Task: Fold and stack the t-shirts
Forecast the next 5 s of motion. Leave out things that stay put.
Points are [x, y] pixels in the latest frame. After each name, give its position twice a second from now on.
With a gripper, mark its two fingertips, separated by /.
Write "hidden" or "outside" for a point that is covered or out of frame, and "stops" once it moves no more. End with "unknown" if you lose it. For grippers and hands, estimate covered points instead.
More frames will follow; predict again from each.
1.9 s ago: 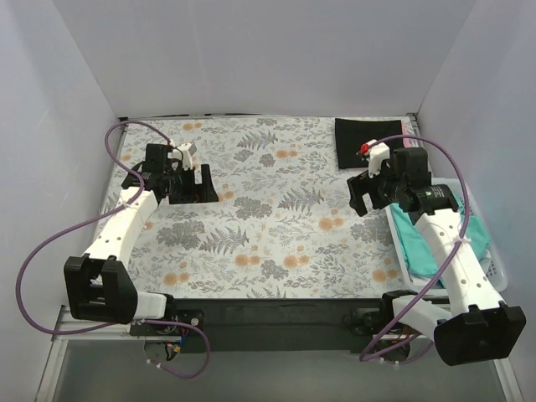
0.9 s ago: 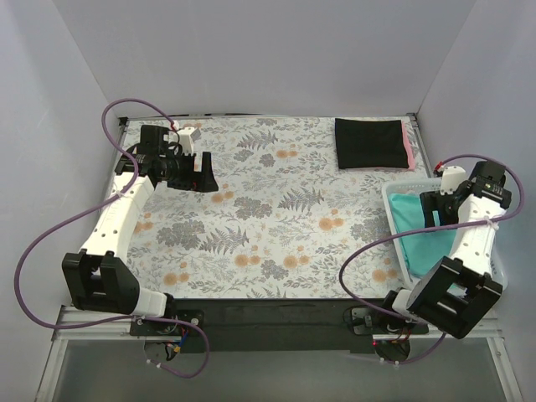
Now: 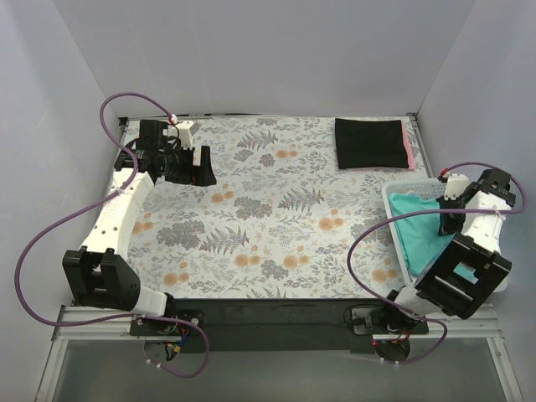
teal t-shirt: [437, 237] [439, 217] [436, 194] [370, 131] [302, 139] [277, 186] stops
robot's left gripper: [201, 186]/[221, 171] [201, 184]/[220, 169] [201, 175]/[220, 159] [193, 170]/[210, 150] [185, 164]/[201, 145] [202, 188]/[215, 176] [233, 231]/[247, 224] [203, 212]/[213, 198] [191, 215]/[201, 198] [183, 214]/[191, 196] [182, 214]/[189, 196]
robot's right gripper: [440, 233]/[440, 233] [460, 192]/[460, 192] [470, 114]/[470, 114] [380, 42]/[380, 42] [345, 73]/[368, 60] [330, 182]/[345, 172] [316, 201]/[326, 193] [269, 215]/[273, 200] [232, 257]/[224, 235] [230, 264]/[218, 247] [230, 256]/[230, 256]

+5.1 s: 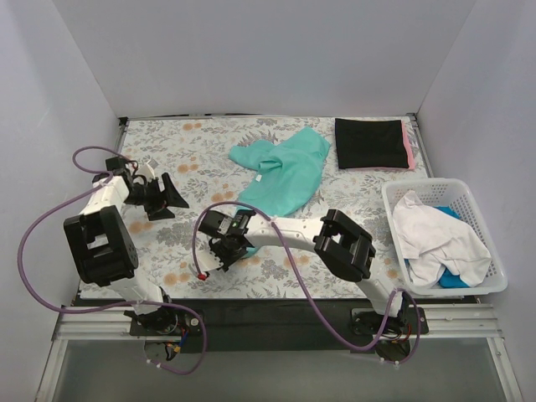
teal t-shirt: [277, 186] [292, 159] [305, 162] [309, 166] [314, 171] [314, 171] [314, 171] [297, 183] [278, 198] [276, 201] [265, 164]
robot's left gripper: [182, 214]/[189, 196] [195, 205]/[203, 189] [230, 196]/[241, 184] [250, 204]/[260, 204] [271, 209]/[272, 213] [279, 206]/[281, 213] [280, 206]/[280, 206] [215, 189]/[215, 189] [196, 239]/[196, 239] [190, 220]/[190, 220] [148, 141]/[148, 141]
robot's right gripper: [232, 255]/[232, 255] [294, 106]/[294, 106] [360, 158]/[360, 158] [380, 130]/[380, 130] [377, 117]/[377, 117] [378, 117]/[378, 117] [381, 116]/[381, 116] [360, 142]/[360, 142] [340, 196]/[340, 196] [346, 184]/[346, 184] [388, 108]/[388, 108]

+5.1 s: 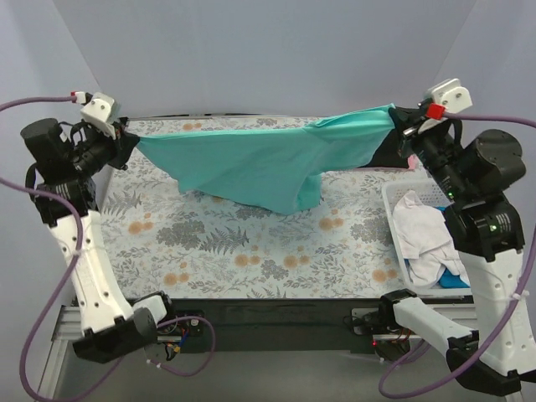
teal t-shirt: [264, 159] [264, 156] [241, 97] [255, 87] [253, 173] [251, 184] [252, 189] [253, 200] [254, 211] stops
robot's left gripper: [146, 139]/[146, 139] [123, 90]/[123, 90] [120, 34]/[120, 34] [135, 81]/[135, 81] [178, 223]/[186, 226] [167, 225]/[176, 225] [185, 232]/[191, 230] [178, 246]/[182, 246] [175, 260]/[181, 260] [181, 214]/[188, 212] [187, 231]/[193, 227]
robot's right gripper: [393, 106]/[393, 106] [412, 60]/[412, 60] [364, 6]/[364, 6] [369, 55]/[369, 55] [324, 212]/[337, 185] [323, 216]/[333, 194] [324, 230]/[328, 223] [315, 258]/[315, 255] [313, 278]/[313, 275] [314, 224]/[315, 219] [324, 253]/[324, 249]

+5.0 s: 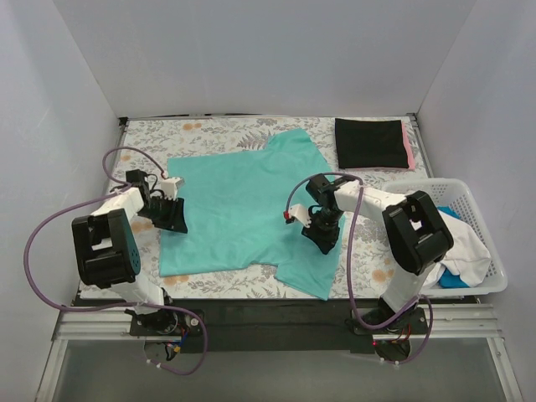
teal t-shirt: [254, 211] [254, 223] [254, 223] [254, 223] [254, 223] [254, 223] [254, 222] [254, 220] [253, 219] [253, 227] [252, 233]
robot's left gripper: [187, 231]/[193, 227] [181, 237]/[190, 233] [179, 162]/[189, 153] [178, 153]/[187, 143] [179, 162]/[189, 153] [180, 159]/[186, 155] [183, 162]/[187, 160] [184, 159]/[184, 159] [181, 160]/[181, 160] [175, 168]/[175, 168] [175, 189]/[175, 189]
robot's right gripper: [324, 253]/[324, 249] [321, 265]/[321, 259] [310, 147]/[319, 141] [312, 145]/[324, 141] [305, 148]/[316, 144] [307, 144]/[307, 144] [307, 144]/[307, 144] [307, 139]/[307, 139] [310, 133]/[310, 133] [315, 151]/[315, 151] [316, 184]/[316, 184]

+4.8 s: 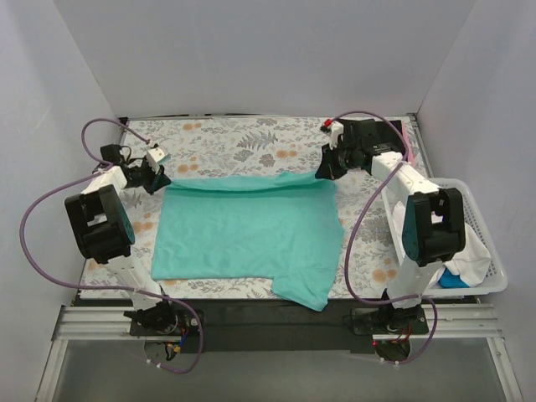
robot's left gripper: [175, 185]/[175, 185] [177, 202]/[177, 202] [176, 206]/[176, 206] [174, 209]/[174, 209] [176, 199]/[181, 201] [260, 192]/[266, 192] [284, 202]/[292, 201] [294, 198]/[294, 198] [291, 199]/[298, 197] [293, 202]/[294, 202] [285, 217]/[285, 217]
robot's right gripper: [316, 175]/[316, 175] [318, 201]/[318, 201] [320, 196]/[320, 196] [321, 202]/[321, 202] [319, 213]/[324, 209] [324, 200]/[331, 198] [321, 208]/[327, 207] [322, 205]/[322, 205] [320, 207]/[320, 207] [317, 214]/[317, 214] [322, 218]/[322, 217]

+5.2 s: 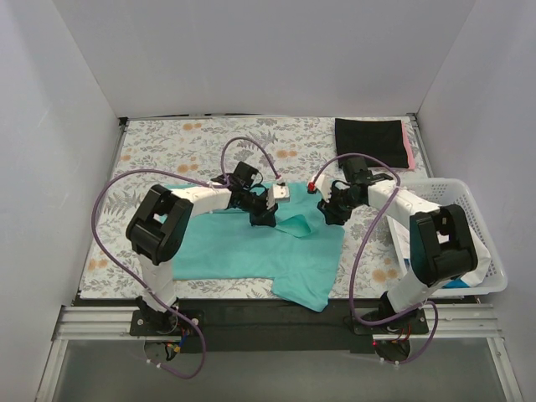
teal t-shirt: [252, 235] [252, 235] [252, 235] [252, 235] [251, 235] [251, 212] stops
robot's left gripper: [277, 231]/[277, 231] [270, 231]/[273, 236] [241, 199]/[245, 197] [211, 196]/[215, 192] [197, 209]/[201, 205] [199, 184]/[204, 180] [188, 206]/[196, 203] [183, 237]/[191, 235] [179, 247]/[186, 248] [170, 249]/[174, 252] [166, 251]/[166, 251]
robot's right gripper: [327, 223]/[330, 214] [318, 206]/[320, 199] [288, 220]/[291, 215] [294, 223]/[298, 218] [317, 212]/[320, 209] [316, 188]/[323, 181] [321, 222]/[323, 210] [321, 259]/[321, 246] [318, 256]/[318, 256] stops

